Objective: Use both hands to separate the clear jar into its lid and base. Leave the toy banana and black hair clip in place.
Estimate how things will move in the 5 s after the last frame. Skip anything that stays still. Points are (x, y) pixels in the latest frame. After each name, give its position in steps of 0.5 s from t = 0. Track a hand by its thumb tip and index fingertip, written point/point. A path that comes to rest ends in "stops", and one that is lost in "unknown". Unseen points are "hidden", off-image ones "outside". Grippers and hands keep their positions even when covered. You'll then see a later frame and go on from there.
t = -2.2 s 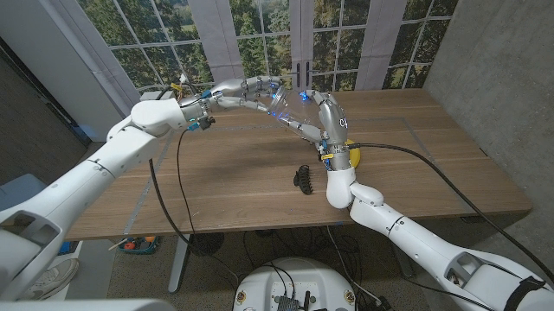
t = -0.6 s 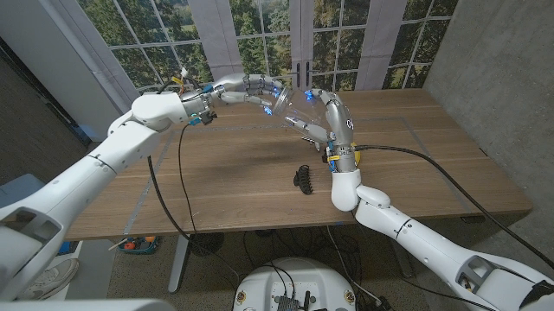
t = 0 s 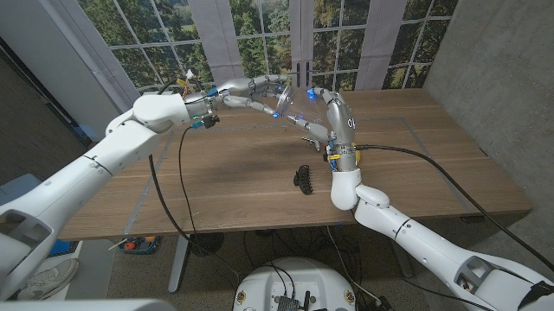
left robot hand: (277, 115)/(288, 79) (275, 111)/(285, 77) (275, 111)/(287, 76) (276, 108)/(287, 82) (276, 101)/(285, 88) (272, 109)/(280, 93) (275, 117)/(279, 88) (280, 116)/(284, 80) (281, 110)/(290, 73) (280, 110)/(290, 81) (279, 105)/(288, 82)

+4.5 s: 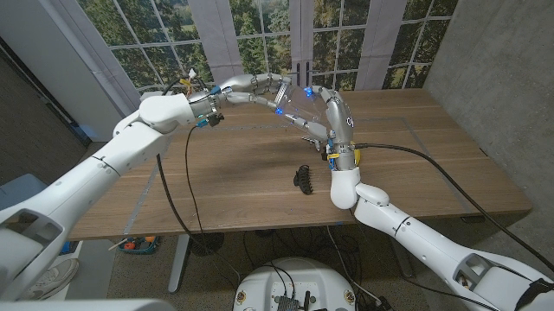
left robot hand: (280, 110)/(290, 81) (279, 105)/(288, 82) (275, 105)/(286, 85) (271, 104)/(280, 91) (275, 91)/(270, 100) (264, 98)/(268, 108) (264, 101)/(271, 111) (266, 117)/(277, 114) (267, 118)/(269, 105) (266, 98)/(261, 77) (263, 91)/(266, 64)
right robot hand: (286, 115)/(307, 89) (285, 114)/(307, 88) (284, 114)/(306, 88) (283, 115)/(304, 88) (281, 115)/(302, 88) (278, 111)/(299, 84) (279, 106)/(299, 82) (286, 104)/(307, 81) (286, 103)/(308, 81) (284, 104)/(306, 81) (283, 106)/(304, 83)

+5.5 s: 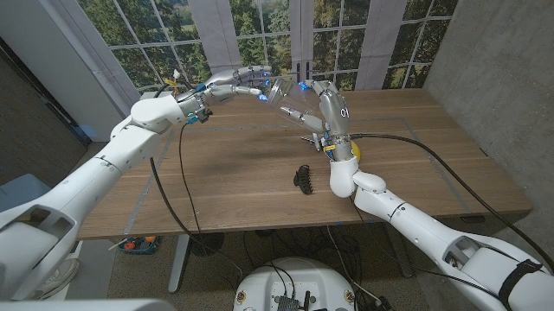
silver jar lid: (275, 92) (275, 91) (275, 91) (274, 91) (274, 91) (273, 93) (264, 100) (256, 107) (260, 119) (267, 146) (273, 173)
left robot hand: (261, 92)/(271, 68) (266, 97)/(277, 71) (272, 103)/(284, 75) (271, 104)/(285, 80) (266, 103)/(283, 85) (263, 103)/(280, 88) (264, 99)/(273, 92) (266, 90)/(268, 101) (265, 88)/(269, 98) (258, 82)/(266, 90) (251, 77)/(263, 82)

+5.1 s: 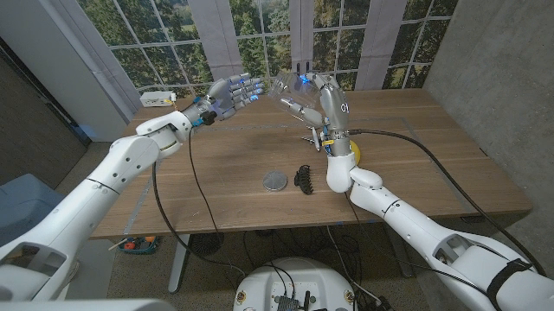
clear jar base: (293, 93) (294, 93) (294, 95) (294, 103) (295, 113) (297, 124) (298, 135) (299, 142) (301, 145) stops
left robot hand: (249, 75)/(262, 80) (237, 63)/(250, 66) (239, 65)/(239, 56) (234, 63)/(231, 51) (231, 61)/(228, 49) (231, 61)/(230, 49) (234, 62)/(233, 50) stops
right robot hand: (281, 99)/(303, 78) (282, 96)/(305, 77) (281, 97)/(303, 81) (281, 104)/(301, 88) (282, 115)/(301, 98) (286, 127)/(302, 108) (290, 138)/(303, 118) (292, 145)/(305, 128) (292, 149)/(305, 131) (289, 146)/(301, 128) (290, 133)/(302, 118)

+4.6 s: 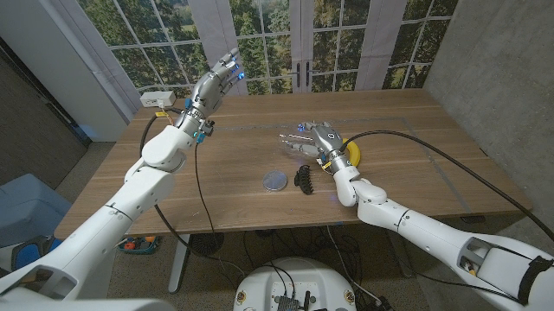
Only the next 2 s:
left robot hand: (237, 63)/(237, 49) (236, 65)/(235, 50) (235, 66)/(233, 52) (234, 69)/(232, 54) (234, 74)/(232, 60)
right robot hand: (288, 145)/(300, 127) (291, 131)/(302, 116) (293, 117)/(304, 105) (298, 104)/(307, 95) (309, 93)/(313, 87)

